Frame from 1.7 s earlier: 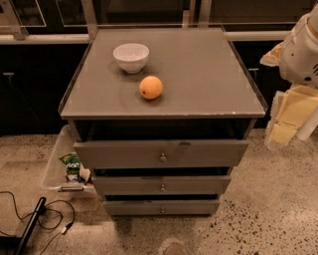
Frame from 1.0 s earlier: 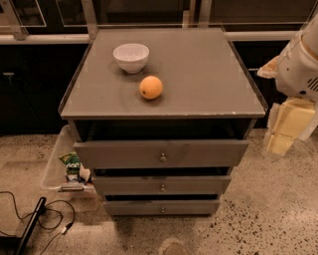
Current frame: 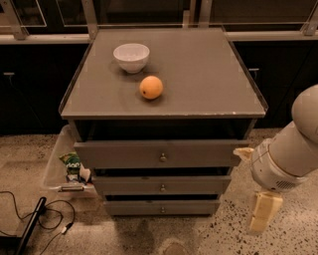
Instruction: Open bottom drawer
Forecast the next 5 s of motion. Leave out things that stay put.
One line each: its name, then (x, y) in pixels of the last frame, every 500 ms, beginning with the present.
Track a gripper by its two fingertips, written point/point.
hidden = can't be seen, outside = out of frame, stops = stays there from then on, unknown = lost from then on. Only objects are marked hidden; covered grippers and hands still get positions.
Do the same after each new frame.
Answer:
robot gripper with yellow fingers: (234, 152)/(254, 233) (227, 165)/(243, 241) (217, 178)/(232, 248) (207, 192)/(221, 253) (203, 197)/(216, 253) (204, 200)/(216, 253) (207, 199)/(218, 252) (208, 198)/(218, 250) (204, 200)/(213, 250) (198, 199)/(207, 246) (193, 198)/(200, 243)

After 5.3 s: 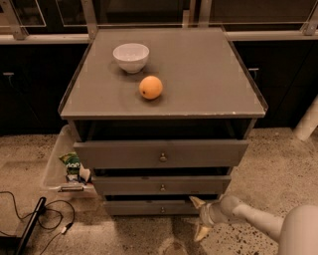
gray drawer with metal knob: (161, 201) (161, 201) (161, 201) (161, 201) (161, 202) (161, 203) (161, 207) (161, 209) stops
robot gripper with yellow fingers: (190, 197)/(196, 241) (191, 195)/(195, 236) (192, 195)/(194, 233) (191, 196)/(192, 228) (191, 196)/(190, 223) (190, 199)/(189, 219) (189, 204)/(189, 218) (190, 206)/(190, 220) (192, 206)/(192, 224) (193, 205)/(195, 231) (195, 203)/(197, 238)

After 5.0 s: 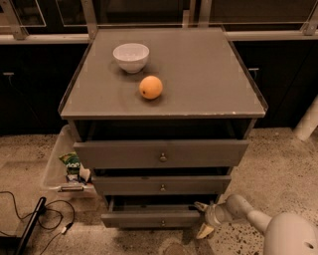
gray drawer with metal knob: (161, 211) (161, 212) (161, 216) stops
robot gripper with yellow fingers: (195, 203)/(197, 238) (200, 214)/(200, 235) (205, 233)/(206, 236) (204, 234)/(205, 239) (205, 236)/(206, 243) (202, 214)/(210, 250) (199, 205)/(210, 251) (196, 207)/(206, 252) (195, 211)/(201, 249) (194, 214)/(197, 242) (194, 217)/(196, 239)

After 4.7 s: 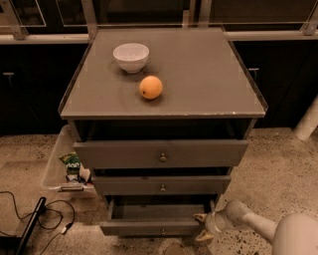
gray drawer with metal knob: (161, 216) (161, 218) (161, 219) (161, 220) (161, 222) (161, 223) stops
robot gripper with yellow fingers: (193, 216)/(196, 240) (194, 218)/(196, 239) (194, 221)/(195, 238) (194, 223)/(195, 238) (195, 224)/(198, 246) (196, 227)/(198, 243) (197, 229)/(199, 244) (198, 230)/(199, 245) (198, 230)/(199, 245) (198, 227)/(202, 248) (200, 219)/(212, 253)

